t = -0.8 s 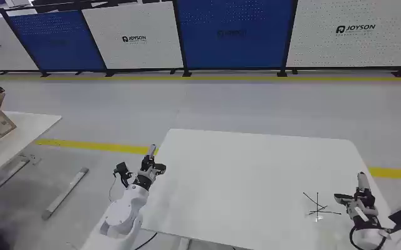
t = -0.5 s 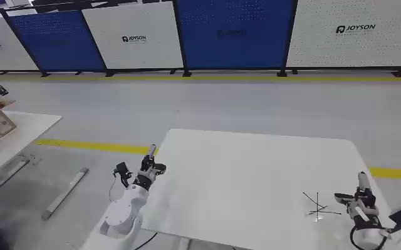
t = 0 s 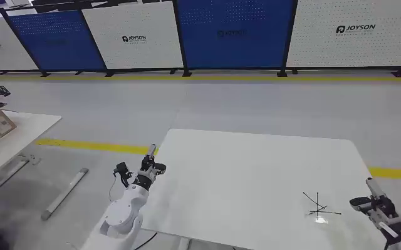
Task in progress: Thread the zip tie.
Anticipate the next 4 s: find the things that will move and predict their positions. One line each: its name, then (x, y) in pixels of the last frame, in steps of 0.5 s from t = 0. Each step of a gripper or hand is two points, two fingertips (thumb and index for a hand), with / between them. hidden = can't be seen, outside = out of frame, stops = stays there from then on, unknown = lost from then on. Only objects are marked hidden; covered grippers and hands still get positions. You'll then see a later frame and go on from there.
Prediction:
robot's right gripper: (369, 179)/(355, 198) (371, 186)/(358, 204) (370, 189)/(362, 210) (353, 198)/(352, 218) (349, 200)/(351, 220) (340, 204)/(343, 218) (338, 208)/(340, 217) (339, 211)/(340, 214) (342, 212)/(342, 212)

